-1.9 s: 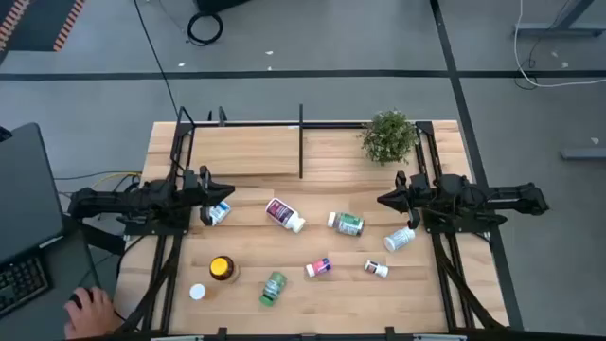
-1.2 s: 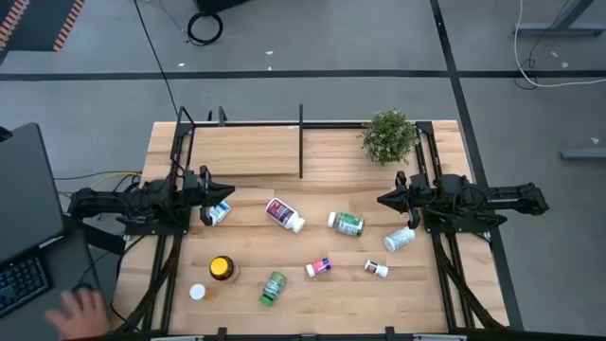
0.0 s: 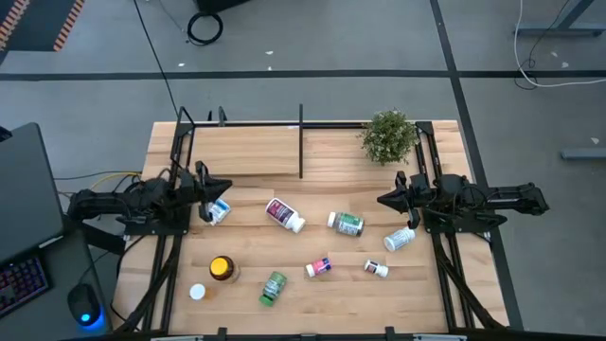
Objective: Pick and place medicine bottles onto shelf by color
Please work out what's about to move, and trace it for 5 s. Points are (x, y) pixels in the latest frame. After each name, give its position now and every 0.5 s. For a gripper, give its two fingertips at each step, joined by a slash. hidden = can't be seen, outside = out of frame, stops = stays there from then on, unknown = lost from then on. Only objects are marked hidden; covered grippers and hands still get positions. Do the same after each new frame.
small potted plant: (389, 137) (389, 137) (389, 137) (389, 137) (389, 137) (385, 132) (370, 125) (355, 125) stops
robot's left gripper: (232, 181)/(232, 183) (215, 160)/(215, 161) (215, 147)/(221, 156) (229, 128)/(239, 138) (228, 129)/(234, 135) (222, 140)/(225, 145) (227, 146)/(233, 156) (242, 149)/(250, 160) (244, 155)/(250, 165) stops
robot's right gripper: (377, 199)/(377, 198) (377, 199)/(377, 198) (377, 199)/(377, 198) (377, 199)/(377, 198) (377, 170)/(377, 169) (361, 145)/(361, 144) (336, 126)/(337, 126) (345, 130)/(345, 129) (349, 116)/(349, 115) (348, 108)/(349, 108) (349, 128)/(351, 125)

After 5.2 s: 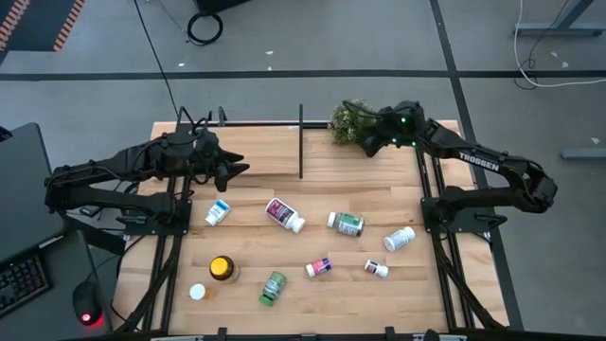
small potted plant: (354, 124) (354, 124) (354, 124) (354, 124) (354, 124) (354, 124) (354, 124) (355, 125) (357, 127) (362, 128) (369, 130)
robot's right gripper: (357, 134)/(363, 129) (369, 129)/(380, 123) (370, 148)/(379, 136) (372, 150)/(375, 133) (369, 150)/(370, 134) (368, 145)/(370, 129) (367, 144)/(369, 127) (366, 144)/(368, 128) (367, 149)/(368, 133) (368, 149)/(369, 134) (372, 148)/(373, 137)

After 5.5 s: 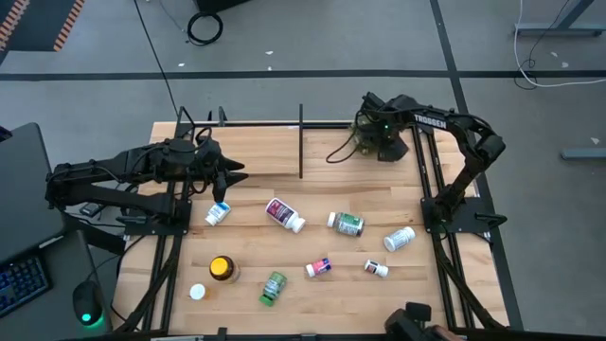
small potted plant: (375, 132) (379, 119) (385, 110) (397, 117) (392, 131) (375, 148) (385, 142) (400, 131) (404, 136) (406, 133) (405, 128)
robot's left gripper: (245, 166)/(249, 175) (245, 166)/(249, 174) (245, 166)/(249, 174) (244, 162)/(248, 169) (243, 160)/(248, 166) (242, 157)/(247, 163) stops
robot's right gripper: (383, 146)/(383, 146) (381, 125)/(381, 125) (386, 128)/(386, 128) (394, 123)/(394, 123) (388, 142)/(388, 142) (386, 162)/(386, 162) (385, 147)/(385, 147) (394, 151)/(395, 151) (396, 154)/(396, 154) (396, 147)/(399, 146) (385, 144)/(392, 142)

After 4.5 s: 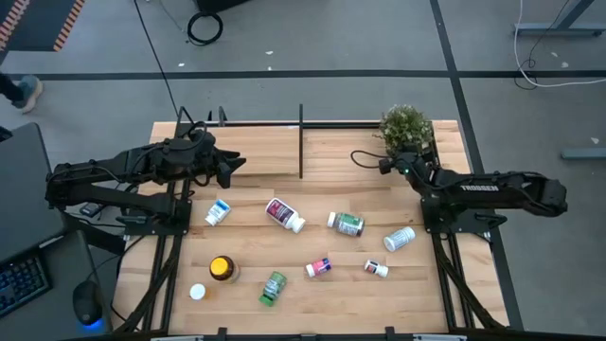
robot's left gripper: (241, 154)/(246, 159) (241, 154)/(246, 159) (240, 153)/(246, 158) (240, 152)/(246, 158) (249, 154)/(253, 161) (241, 174)/(243, 183) (246, 185)/(248, 194) (246, 188)/(250, 196) (263, 192)/(265, 207) (300, 201)/(295, 218) (300, 212)/(293, 227)
robot's right gripper: (396, 147)/(399, 146) (385, 144)/(392, 142) (382, 148)/(394, 143) (379, 159)/(392, 153) (365, 188)/(372, 183) (368, 186)/(370, 181) (380, 184)/(381, 178) (387, 177)/(388, 172) stops

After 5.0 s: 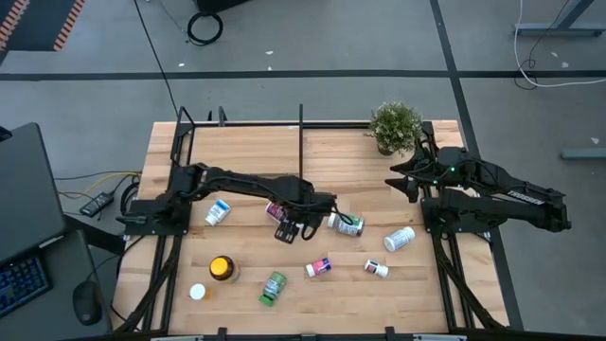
white bottle with purple label: (285, 215) (285, 215) (287, 212) (288, 207) (290, 189) (286, 154) (281, 136) (283, 128) (289, 125) stops
robot's left gripper: (300, 212)/(293, 227) (302, 213)/(294, 227) (304, 214)/(299, 227) (305, 202)/(302, 216) (305, 168)/(311, 183) (285, 134)/(298, 143) (269, 122)/(282, 127) (274, 115)/(287, 119) (285, 112)/(298, 117) (285, 113)/(298, 119) (287, 113)/(301, 121)

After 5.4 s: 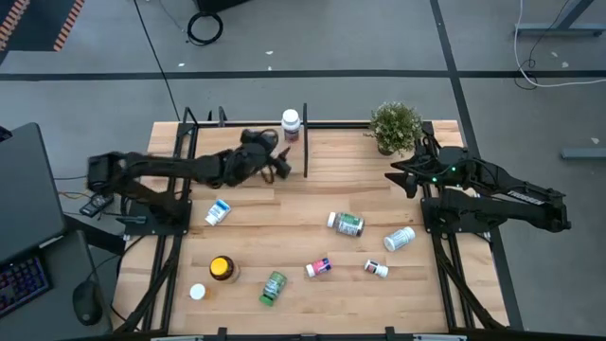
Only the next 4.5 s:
brown bottle with yellow cap: (223, 269) (223, 269) (223, 269) (223, 269) (223, 269) (223, 269) (223, 269) (224, 257) (225, 196) (240, 157)
robot's left gripper: (275, 138)/(288, 149) (236, 194)/(246, 201) (226, 226)/(233, 236) (218, 248)/(223, 259) (213, 259)/(225, 281) (214, 257)/(226, 277) (215, 262)/(226, 280) (217, 254)/(224, 266) (217, 191)/(225, 202) (228, 143)/(229, 157)

